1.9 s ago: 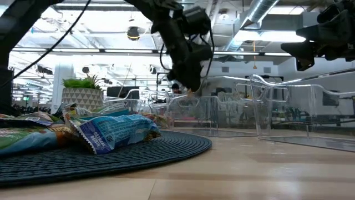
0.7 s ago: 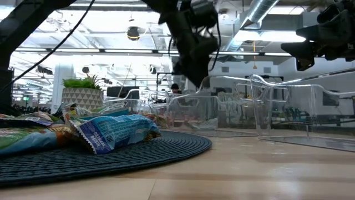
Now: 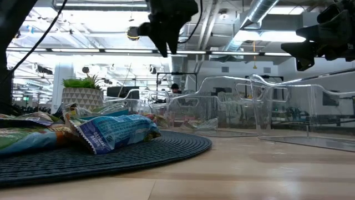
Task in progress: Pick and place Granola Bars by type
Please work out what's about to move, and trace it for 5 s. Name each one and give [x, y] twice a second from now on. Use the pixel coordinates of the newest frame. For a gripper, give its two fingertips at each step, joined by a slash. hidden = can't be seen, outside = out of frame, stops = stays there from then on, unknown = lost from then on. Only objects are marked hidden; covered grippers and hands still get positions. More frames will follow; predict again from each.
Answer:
teal and orange granola bar: [98, 114] [98, 114] [98, 114] [98, 114] [98, 114] [99, 114] [101, 109] [127, 78] [164, 42] [178, 43] [189, 61]
green, white and blue granola bar: [65, 116] [65, 116] [65, 116] [65, 116] [65, 116] [65, 116] [68, 116] [74, 116] [78, 116] stops
robot's left gripper: [166, 57]/[173, 55] [139, 38]/[149, 35] [104, 46]/[116, 45] [99, 77]/[112, 76] [94, 104]/[107, 104] [94, 122]/[107, 121] [100, 121]/[103, 121] [128, 80]/[130, 78] [177, 30]/[179, 28] [185, 37]/[186, 35] [195, 59]/[196, 58]

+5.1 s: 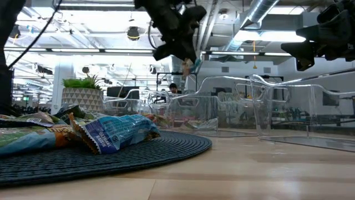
teal and orange granola bar: [191, 67] [201, 86] [202, 104] [203, 109] [216, 127] stops
robot's left gripper: [196, 65]/[197, 64] [204, 88]/[205, 88] [204, 105]/[205, 105] [204, 105]/[207, 104] [204, 96]/[208, 94] [197, 47]/[203, 43] [162, 45]/[170, 42] [172, 42]/[181, 37] [134, 90]/[144, 84] [119, 109]/[129, 105] [115, 119]/[131, 114]

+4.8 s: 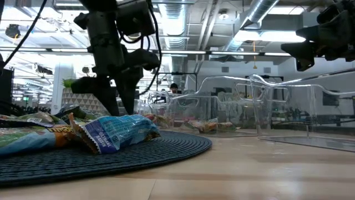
pink and blue granola bar: hidden hidden hidden hidden hidden [181, 94] [184, 60] hidden hidden hidden hidden
green, white and blue granola bar: [78, 116] [81, 116] [84, 116] [88, 116] [95, 118] [98, 119] stops
round dark woven placemat: [83, 152] [85, 153] [87, 154] [90, 155] [91, 156] stops
robot's left gripper: [118, 118]/[130, 114] [116, 131]/[135, 125] [120, 134]/[136, 130] [127, 133]/[133, 131] [158, 121]/[163, 118] [189, 97]/[193, 92] [191, 62]/[193, 56] [158, 66]/[161, 62] [132, 90]/[135, 89] [146, 85]/[148, 83] [162, 44]/[163, 39]

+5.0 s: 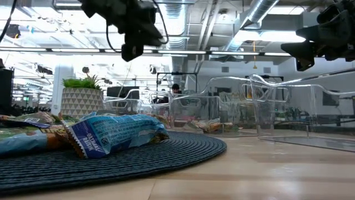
green, white and blue granola bar: [98, 119] [98, 119] [98, 119] [98, 119] [99, 119] [99, 119] [99, 115] [127, 86] [189, 29] hidden hidden
robot's left gripper: [162, 44]/[163, 39] [133, 47]/[135, 41] [92, 66]/[97, 53] [103, 111]/[114, 102] [112, 118]/[126, 110] [107, 130]/[121, 125] [107, 129]/[114, 126] [138, 103]/[141, 100] [215, 13]/[217, 9] outside outside
robot's right gripper: [295, 33]/[282, 46] [296, 33]/[282, 46] [295, 33]/[282, 46] [295, 33]/[282, 46] [295, 33]/[282, 46] [295, 35]/[282, 47] [295, 35]/[282, 47] [295, 32]/[281, 45] [285, 16]/[278, 36] outside/[267, 13] outside

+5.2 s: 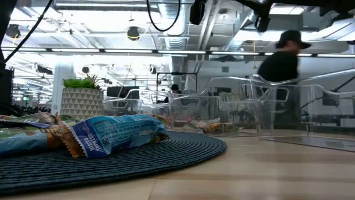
green, white and blue granola bar: hidden [231, 2] [282, 17] [328, 34] [335, 76] [322, 121] [318, 130] stops
robot's left gripper: outside [234, 1]/outside [215, 29]/[222, 11] [186, 52]/[196, 31] [177, 53]/[188, 32] [173, 51]/[186, 31] [168, 45]/[179, 26] [117, 81]/[130, 65] [106, 83]/[119, 66] [95, 79]/[109, 57] [98, 77]/[114, 56]
robot's right gripper: outside outside [247, 2]/[246, 8] [305, 23]/[304, 32] [318, 78]/[316, 84] [318, 82]/[314, 97] outside/[286, 24] [296, 7]/[289, 32] [303, 6]/[291, 31] [310, 1]/[293, 23] [303, 18]/[287, 36]

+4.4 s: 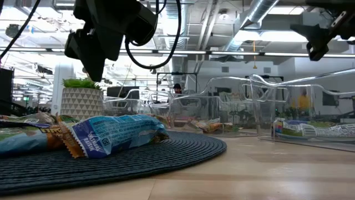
orange and green granola bar: [84, 135] [84, 135] [84, 135] [84, 135] [84, 132] [118, 105] [177, 61] [204, 63] [204, 87] [201, 119] [201, 126]
blue oatmeal raisin bar: [116, 134] [116, 134] [116, 134] [116, 134] [118, 134] [123, 134] [126, 135] stops
robot's left gripper: [99, 80]/[113, 60] [97, 76]/[113, 56] [88, 95]/[106, 83] [102, 138]/[123, 130] [101, 138]/[118, 136] [126, 123]/[132, 121] [192, 58]/[197, 55] [205, 60]/[207, 58] [208, 84]/[210, 83] [209, 92]/[213, 90] [215, 71]/[220, 66]
robot's right gripper: [306, 3]/[291, 25] [306, 11]/[289, 29] [298, 27]/[284, 44] [301, 38]/[286, 54] [299, 43]/[286, 58] stops

